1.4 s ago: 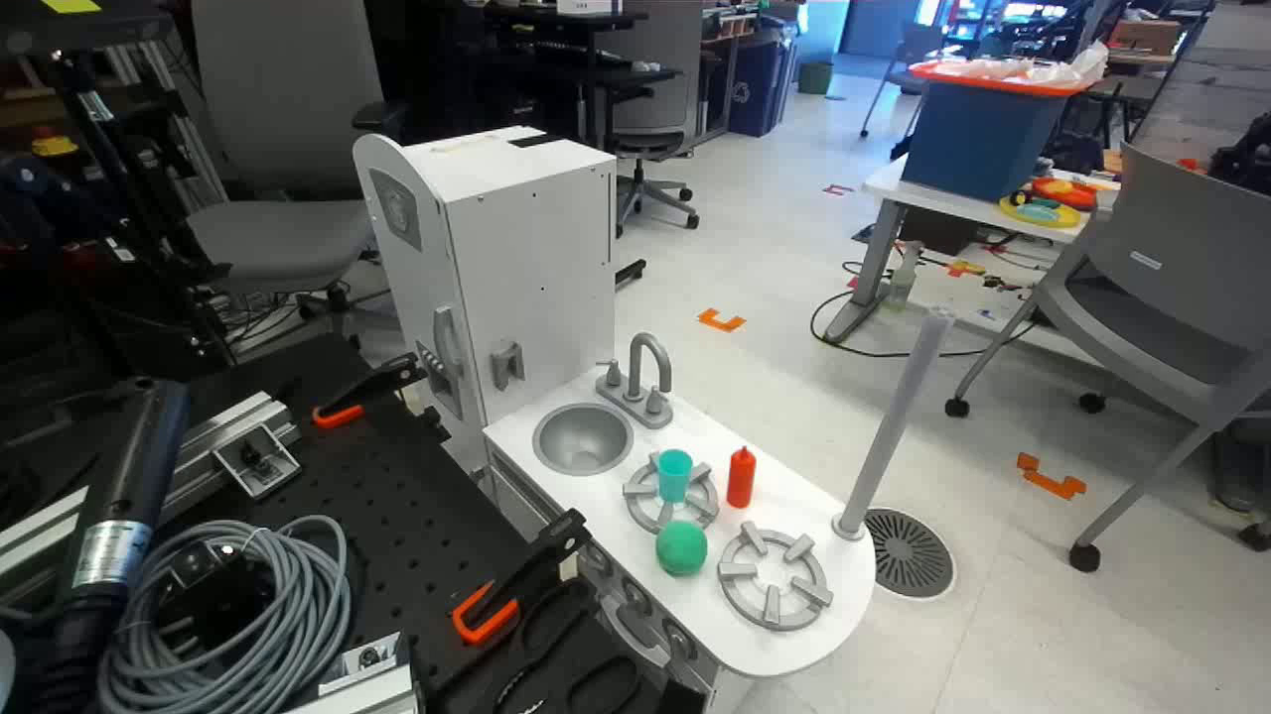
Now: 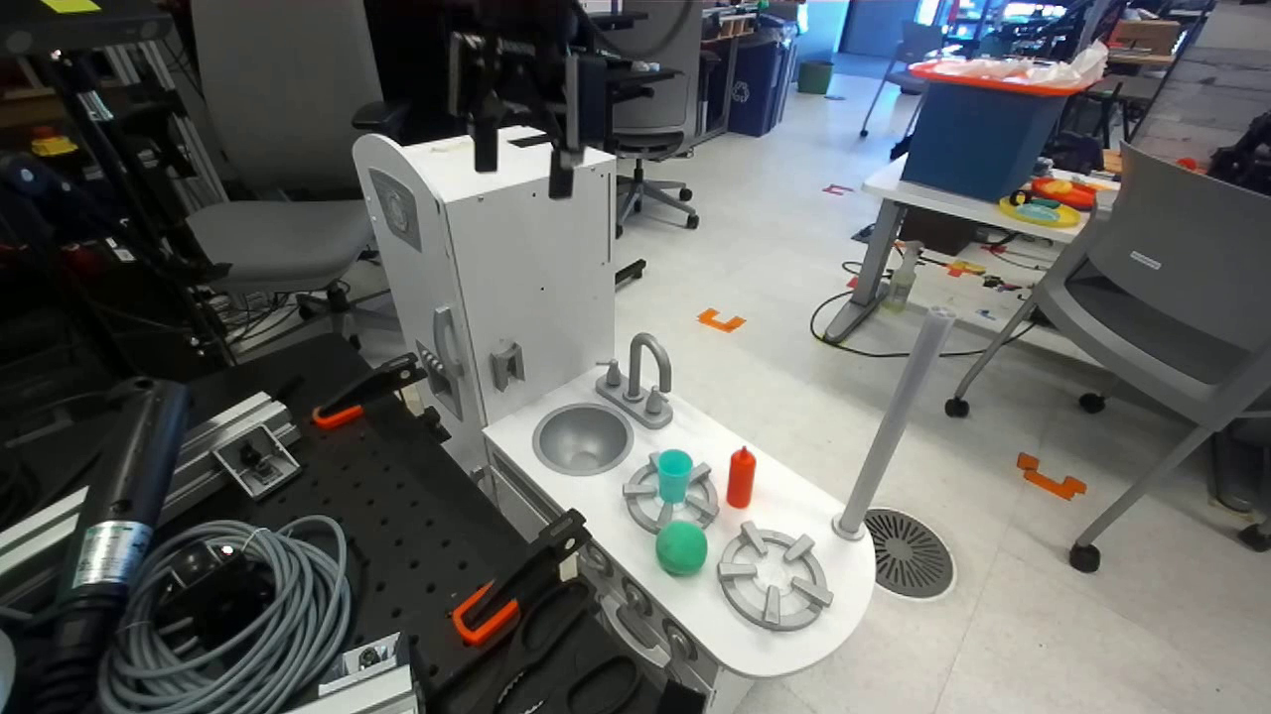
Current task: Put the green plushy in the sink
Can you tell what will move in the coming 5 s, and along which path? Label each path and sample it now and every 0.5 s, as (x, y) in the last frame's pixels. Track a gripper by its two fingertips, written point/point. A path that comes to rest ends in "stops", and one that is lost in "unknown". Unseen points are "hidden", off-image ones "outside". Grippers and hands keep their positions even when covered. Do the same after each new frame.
green plush ball: (681, 547) (681, 547) (681, 547) (681, 547) (681, 547) (679, 546) (659, 527) (604, 471) (598, 430) (602, 422) (591, 444)
gripper: (557, 188)/(488, 166) (644, 351)/(586, 310) (660, 455)/(611, 409) (665, 534)/(618, 491) (682, 550)/(636, 510) (692, 557)/(654, 526) (672, 539)/(658, 529) (623, 495)/(614, 488) (586, 394)/(577, 388) (613, 425)/(604, 420) (587, 444)/(578, 441)

